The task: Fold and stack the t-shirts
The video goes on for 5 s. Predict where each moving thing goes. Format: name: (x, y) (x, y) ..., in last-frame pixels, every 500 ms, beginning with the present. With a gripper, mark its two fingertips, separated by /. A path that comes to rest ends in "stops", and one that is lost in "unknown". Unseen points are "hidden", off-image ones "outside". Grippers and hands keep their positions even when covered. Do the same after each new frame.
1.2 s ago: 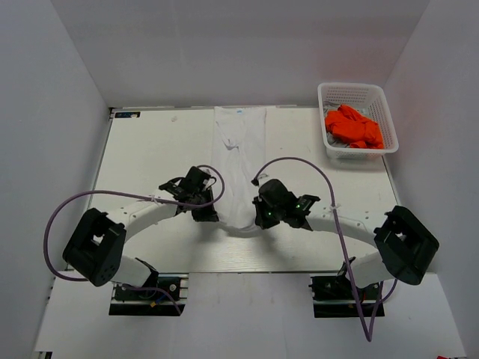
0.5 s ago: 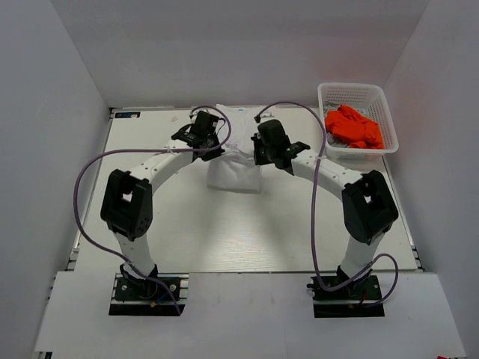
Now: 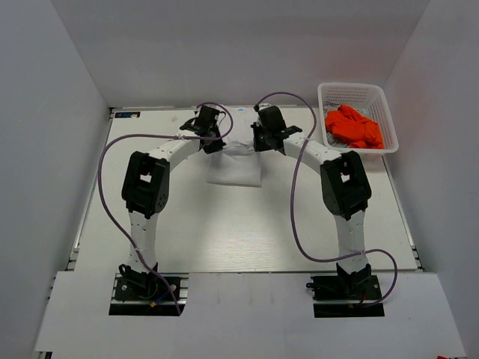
white t-shirt: (239, 147) (239, 147) (239, 147) (240, 149) (242, 169) (241, 177) (240, 172) (241, 166) stops
robot's left gripper: (220, 148)/(220, 148) (202, 150)/(223, 142) (204, 182)/(220, 176) (217, 175)/(217, 175) (215, 198)/(215, 198) (214, 184)/(214, 184) (218, 148)/(218, 148) (226, 138)/(226, 138) (213, 139)/(233, 130) (231, 137)/(249, 131) (226, 142)/(245, 136)
robot's right gripper: (256, 145)/(256, 145) (252, 153)/(272, 151) (254, 184)/(271, 184) (257, 182)/(257, 182) (267, 196)/(267, 196) (273, 187)/(273, 187) (272, 165)/(272, 165) (274, 153)/(274, 153) (267, 146)/(282, 149) (253, 146)/(265, 147) (253, 149)/(265, 150)

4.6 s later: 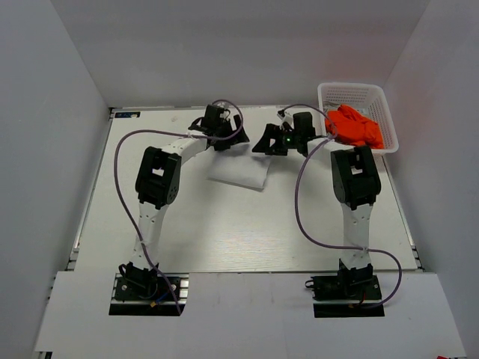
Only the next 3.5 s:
white t-shirt: (241, 163) (241, 163) (240, 163) (224, 159) (183, 149) (150, 135) stops
robot's left gripper: (230, 145)/(249, 139) (224, 139)/(244, 134) (210, 144)/(230, 142) (215, 156)/(215, 156) (156, 138)/(156, 138) (123, 131)/(132, 129) (126, 135)/(149, 127) (161, 169)/(185, 162)
robot's right gripper: (253, 149)/(265, 151) (255, 147)/(268, 147) (270, 176)/(286, 177) (281, 174)/(300, 173) (283, 171)/(302, 171) (282, 164)/(301, 164) (283, 163)/(302, 164) (282, 173)/(300, 175)

